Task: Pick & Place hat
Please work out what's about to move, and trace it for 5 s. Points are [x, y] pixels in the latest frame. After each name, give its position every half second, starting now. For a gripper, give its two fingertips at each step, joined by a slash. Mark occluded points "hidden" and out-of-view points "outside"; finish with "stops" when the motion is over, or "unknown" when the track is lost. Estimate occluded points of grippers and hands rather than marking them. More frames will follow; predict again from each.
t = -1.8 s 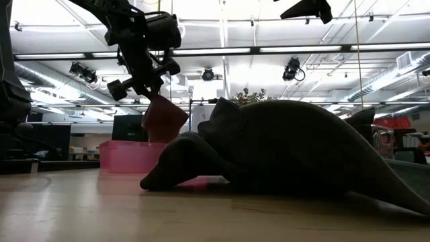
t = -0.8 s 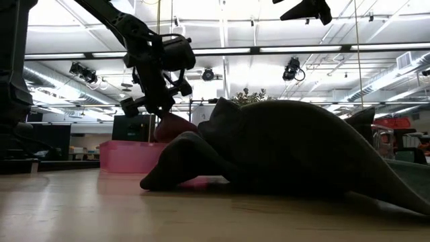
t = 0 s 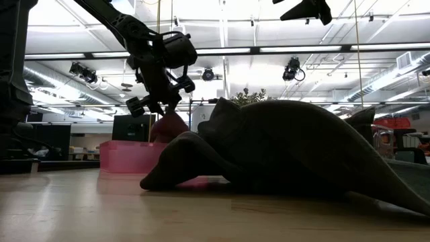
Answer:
red cap: hidden hidden hidden hidden hidden hidden [318, 116] [310, 41] hidden hidden hidden
left gripper: [165, 117]/[171, 114] [169, 112]/[183, 104] [200, 75]/[214, 65] [210, 22]/[214, 2] [179, 17]/[179, 1] [163, 17]/[161, 2] [165, 20]/[164, 7] outside outside outside outside
right gripper: [279, 19]/[272, 3] [281, 20]/[273, 4] [300, 38]/[294, 20] [325, 78]/[316, 61] [327, 123]/[312, 109] [327, 161]/[317, 156] [331, 105]/[325, 103] outside outside outside outside

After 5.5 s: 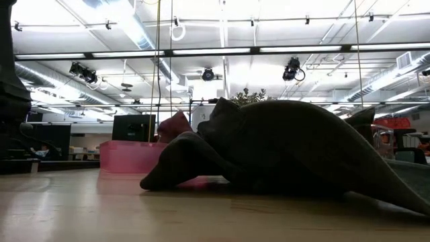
red cap: [175, 136] [175, 136] [175, 136] [175, 136] [175, 136] [175, 136] [174, 140] [173, 144] [171, 147] stops
red cap: hidden [219, 1] [206, 19] [179, 45] [164, 68] [149, 92] [151, 108] [155, 122] [154, 132] stops
left gripper: outside outside [155, 2]/[159, 0] [147, 16]/[151, 14] [135, 40]/[139, 38] [123, 63]/[127, 62] [126, 84]/[130, 82] [130, 104]/[133, 102] [129, 119]/[132, 117] [124, 134]/[133, 123] [119, 122]/[132, 108]

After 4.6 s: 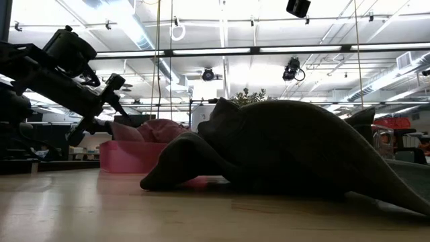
dark green visor: [306, 152] [306, 152] [306, 152] [306, 152] [306, 152] [306, 152] [306, 152] [306, 152] [306, 152] [306, 152] [319, 149]
left gripper: [123, 136]/[134, 124] [118, 119]/[132, 104] [103, 103]/[121, 89] [138, 95]/[150, 86] [176, 33]/[180, 25] [198, 52]/[201, 37] [200, 95]/[205, 88] [196, 132]/[203, 133] [190, 156]/[199, 159] [193, 165]/[198, 166] [192, 157]/[196, 158]

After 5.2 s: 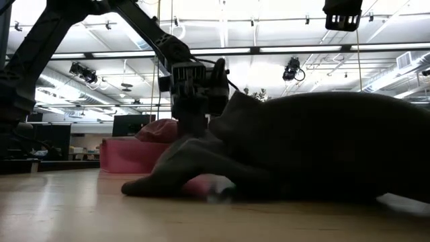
dark green cap: [200, 166] [195, 118] [228, 28] [254, 13] [267, 4] [265, 2] [262, 1] hidden hidden [321, 17] [320, 55]
dark green visor: [326, 148] [282, 143] [299, 101] [259, 165] stops
left gripper: [191, 152]/[196, 153] [181, 84]/[186, 84] [210, 3]/[214, 2] outside outside outside outside outside outside outside outside
right gripper: outside outside [324, 28]/[325, 16] [308, 32]/[308, 15] [329, 1]/[325, 0] outside outside outside outside [325, 2]/[322, 0] [327, 30]/[323, 27]

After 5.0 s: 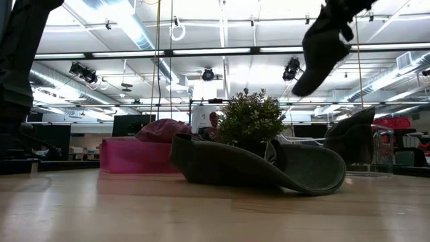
dark green cap: [320, 55] [320, 101] [323, 123] [329, 136] [337, 138] stops
dark green cap: [351, 136] [351, 136] [351, 137] [354, 140] [364, 141] stops
clear plastic bin: [336, 152] [336, 152] [336, 152] [336, 152] [345, 152] [350, 153] stops
left gripper: outside outside outside outside outside outside outside [224, 17]/[235, 0] [222, 72]/[242, 56] [218, 113]/[242, 110] [216, 143]/[244, 143]
right gripper: [327, 30]/[323, 27] [326, 71]/[322, 68] [332, 99]/[329, 96] [339, 120]/[336, 117] [351, 127]/[342, 122] [350, 111]/[338, 100] [339, 72]/[330, 56] [327, 33]/[323, 11] [322, 22]/[322, 0] stops

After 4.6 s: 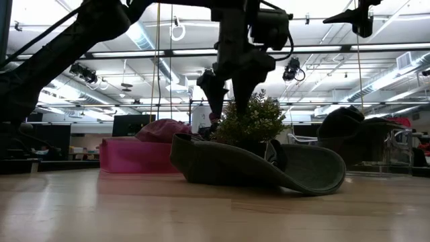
dark green visor: [257, 165] [257, 165] [253, 162] [245, 156] [235, 138] [222, 74] [233, 49] [242, 44] [241, 44] [243, 43] [252, 36]
left gripper: [218, 120]/[241, 120] [216, 148]/[245, 149] [217, 156]/[241, 156] [219, 148]/[233, 148] [220, 123]/[225, 122] [217, 41]/[222, 39] [224, 25]/[228, 22] [231, 22]/[234, 19] [238, 22]/[241, 20] [242, 20]/[246, 16] [239, 16]/[246, 3]
right gripper: [322, 22]/[321, 0] [322, 22]/[320, 0] [321, 23]/[318, 1] [319, 24]/[316, 2] [318, 23]/[315, 2] [319, 13]/[319, 0] outside [261, 2]/[262, 0] [253, 22]/[247, 3] [253, 23]/[249, 14] [259, 15]/[257, 11]

